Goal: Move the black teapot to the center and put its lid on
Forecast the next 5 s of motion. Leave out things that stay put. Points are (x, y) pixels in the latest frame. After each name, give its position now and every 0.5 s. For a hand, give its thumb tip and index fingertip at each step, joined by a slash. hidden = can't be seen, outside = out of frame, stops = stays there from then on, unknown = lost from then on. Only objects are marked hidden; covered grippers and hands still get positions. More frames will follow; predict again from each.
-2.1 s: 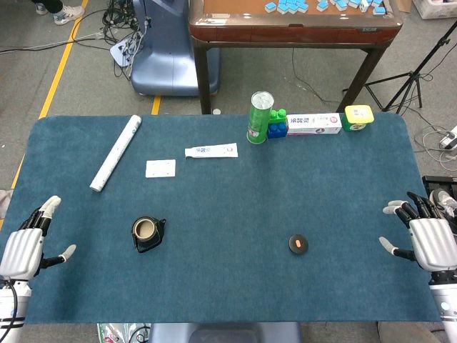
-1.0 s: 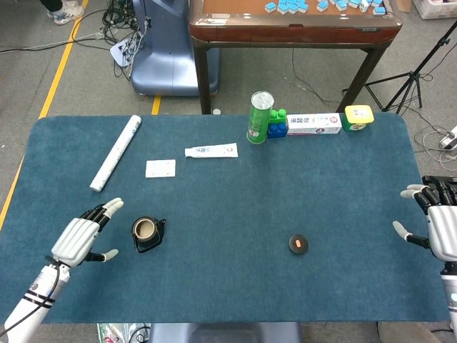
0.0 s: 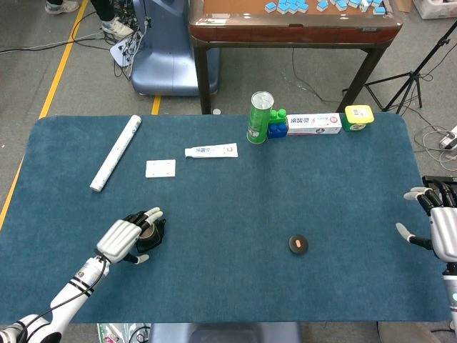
black teapot: (148, 234) (148, 228) (147, 219) (147, 213) (149, 217) (175, 210) (195, 213) (209, 218) stops
left robot hand: (148, 257)/(161, 213) (146, 247)/(154, 210) (142, 231)/(142, 212) (140, 213)/(135, 208) (144, 208)/(140, 205) (170, 203)/(167, 198) (195, 204)/(191, 201) (212, 209)/(207, 204) (212, 215)/(212, 200) (209, 215)/(217, 184) (188, 210)/(196, 169)
right robot hand: (398, 224)/(405, 197) (398, 225)/(406, 197) (398, 224)/(406, 197) (399, 224)/(407, 197) (400, 225)/(408, 197) (403, 227)/(410, 199) (407, 229)/(417, 201) (412, 232)/(422, 204) (413, 233)/(423, 205) (412, 233)/(423, 205) (406, 232)/(415, 204)

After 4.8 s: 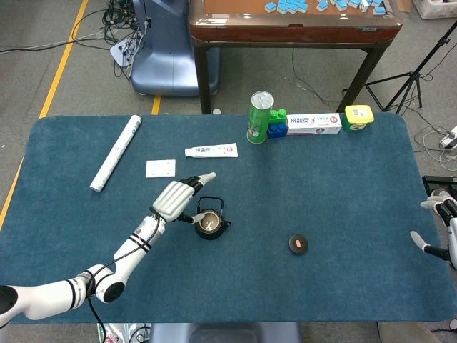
left robot hand: (204, 215)/(215, 174) (159, 201)/(159, 157) (99, 217)/(91, 174) (75, 236)/(65, 193) (70, 244)/(59, 201) (74, 245)/(62, 203) (75, 245)/(63, 204) (74, 246)/(63, 204) stops
right robot hand: (411, 232)/(421, 204) (396, 231)/(403, 202) (357, 234)/(355, 206) (309, 249)/(298, 220) (293, 257)/(279, 231) (303, 258)/(289, 234) (307, 256)/(292, 234) (306, 255)/(290, 233) (305, 254)/(290, 232) stops

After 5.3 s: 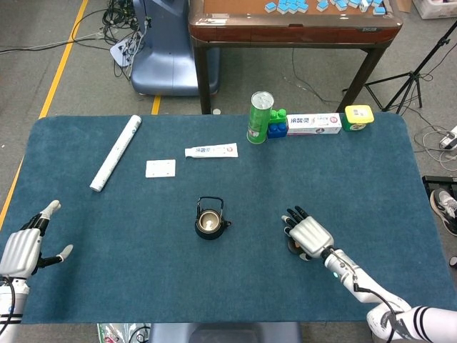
round black teapot lid: (297, 244) (280, 230) (253, 221) (231, 216) (216, 217) (210, 218) stops
right robot hand: (301, 255)/(288, 234) (283, 242)/(271, 220) (257, 233)/(243, 211) (236, 227)/(222, 206) (224, 229)/(206, 208) (218, 228)/(200, 209) (217, 230)/(198, 211) (216, 231)/(196, 212) (216, 230)/(194, 210) (220, 226)/(195, 205) (248, 210)/(230, 183)

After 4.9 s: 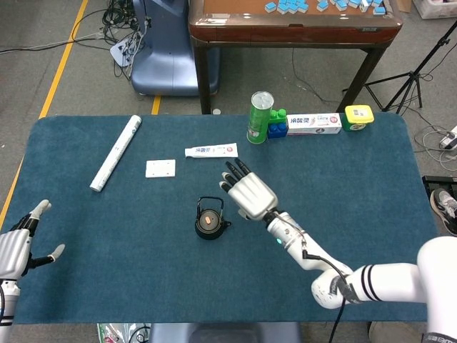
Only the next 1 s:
left robot hand: (64, 245)/(50, 204) (69, 241)/(57, 199) (77, 241)/(65, 199)
right robot hand: (240, 212)/(221, 185) (303, 212)/(294, 181) (357, 227)/(357, 194)

